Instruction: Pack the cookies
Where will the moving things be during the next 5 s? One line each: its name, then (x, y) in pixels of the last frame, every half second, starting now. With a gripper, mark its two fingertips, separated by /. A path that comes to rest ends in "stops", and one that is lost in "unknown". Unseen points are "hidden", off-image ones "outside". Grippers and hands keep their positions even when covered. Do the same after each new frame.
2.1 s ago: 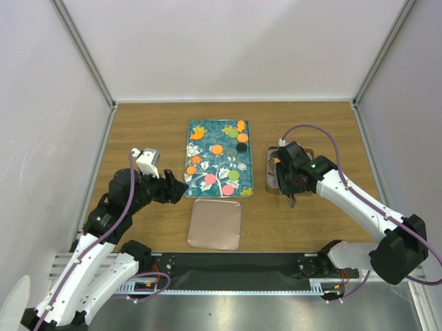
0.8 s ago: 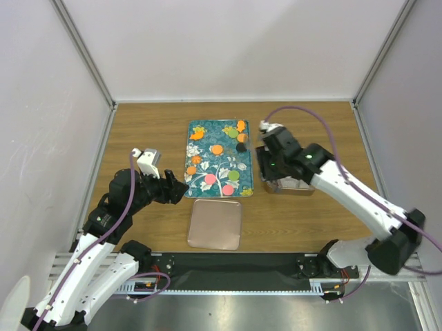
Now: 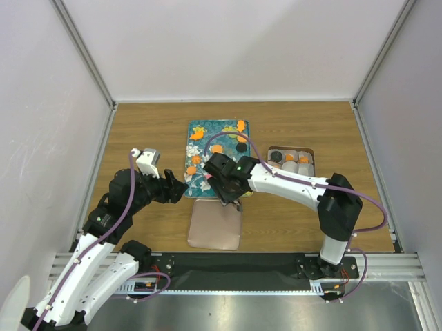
metal tongs: (221, 188) (220, 190) (220, 190) (220, 188) (244, 180) (284, 176) (293, 185) (293, 185) (292, 186) (292, 186) (274, 175)
robot's right gripper: (225, 202)/(235, 196) (222, 202)/(231, 196) (224, 203)/(233, 197) (226, 202)/(232, 197) (235, 183)/(242, 180) (287, 185)/(295, 185) (291, 192)/(299, 192) stops

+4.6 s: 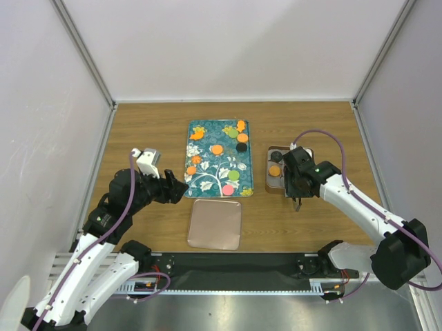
metal tongs: (292, 186) (270, 172) (250, 161) (247, 161) (246, 159) (246, 159) (247, 158) (264, 158) (298, 175) (307, 183) (305, 183)
robot's right gripper: (289, 194)/(300, 194) (289, 190)/(298, 190) (247, 172)/(257, 170) (246, 173)/(256, 172) (245, 171)/(255, 169) (245, 172)/(254, 169) (246, 172)/(253, 170) (259, 164)/(267, 163) (296, 186)/(305, 187) (305, 193)/(313, 195) (302, 191)/(310, 193)

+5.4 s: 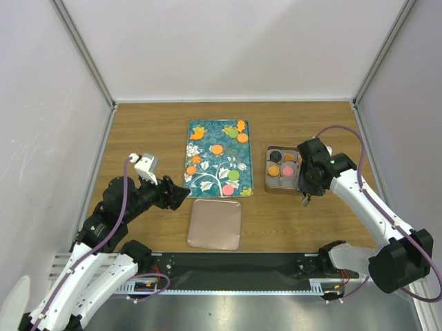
metal tongs: (305, 183) (305, 184) (305, 184) (305, 185) (305, 182) (301, 175) (279, 178) (257, 181) (238, 184) stops
robot's right gripper: (301, 191)/(310, 193) (301, 192)/(309, 194) (301, 193)/(309, 195) (299, 193)/(310, 196) (299, 192)/(310, 195) (294, 180)/(305, 182) (245, 190)/(256, 187) (239, 196)/(251, 192) (238, 197)/(249, 194) (240, 199)/(250, 196) (241, 199)/(249, 197)

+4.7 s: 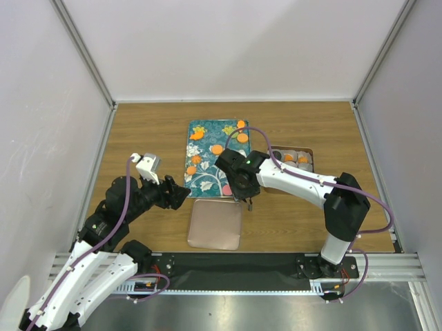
metal tongs: (238, 186) (240, 185) (262, 175) (279, 191) (280, 195) (279, 196) (279, 196) (279, 196) (280, 192) (273, 175) (214, 135)
robot's left gripper: (174, 184)/(190, 189) (174, 184)/(190, 189) (174, 184)/(190, 189) (174, 184)/(190, 189) (174, 184)/(190, 189) (174, 184)/(190, 189) (174, 184)/(190, 189) (174, 184)/(190, 189) (174, 184)/(190, 189) (174, 184)/(190, 189) (156, 162)/(174, 165)
robot's right gripper: (240, 199)/(249, 196) (243, 199)/(251, 196) (262, 184)/(270, 183) (283, 200)/(291, 200) (280, 205)/(288, 205) (279, 206)/(287, 205) (279, 206)/(288, 205) (279, 206)/(289, 205) (280, 206)/(290, 205) (271, 185)/(280, 184) (210, 142)/(216, 142)

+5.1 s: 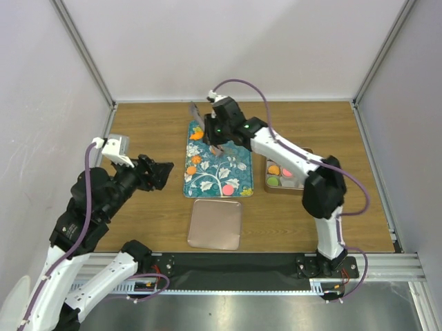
metal tongs: (206, 129) (180, 147) (161, 159) (149, 170) stops
robot's left gripper: (154, 160)/(172, 162) (141, 155)/(161, 154) (142, 158)/(163, 157) (143, 162)/(163, 161) (142, 166)/(162, 164) (138, 163)/(159, 161) (146, 163)/(166, 161) (176, 183)/(193, 181) (185, 202)/(200, 199) (187, 210)/(199, 208) (191, 211)/(193, 211)
robot's right gripper: (203, 141)/(208, 140) (172, 159)/(177, 157) (166, 169)/(171, 167) (151, 181)/(163, 174) (147, 185)/(162, 174) (150, 171)/(166, 161) (178, 141)/(196, 137) (237, 171)/(254, 170) (244, 207)/(260, 205) stops

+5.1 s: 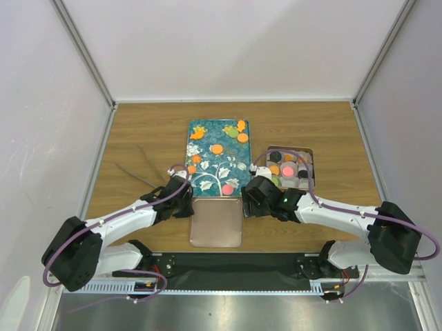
rose-gold square tin lid: (216, 223) (218, 226) (223, 222) (233, 207) (242, 188) (251, 157) (256, 135) (256, 131) (257, 133) (259, 132) (260, 130)
robot's left gripper: (192, 211)/(192, 211) (195, 215)/(195, 215) (200, 210)/(200, 210) (209, 195)/(209, 195) (217, 182)/(219, 181) (218, 154)/(237, 158) (236, 136)/(255, 157) (252, 143)/(265, 165) (251, 132)/(263, 148) (259, 139)/(262, 145) (267, 139)/(268, 141)
robot's right gripper: (244, 210)/(259, 207) (243, 214)/(259, 211) (246, 210)/(261, 211) (242, 198)/(252, 202) (247, 183)/(247, 183) (259, 148)/(260, 149) (265, 124)/(266, 125) (265, 125)/(266, 126) (267, 129)/(267, 130) (266, 130)/(267, 132) (263, 119)/(275, 135)

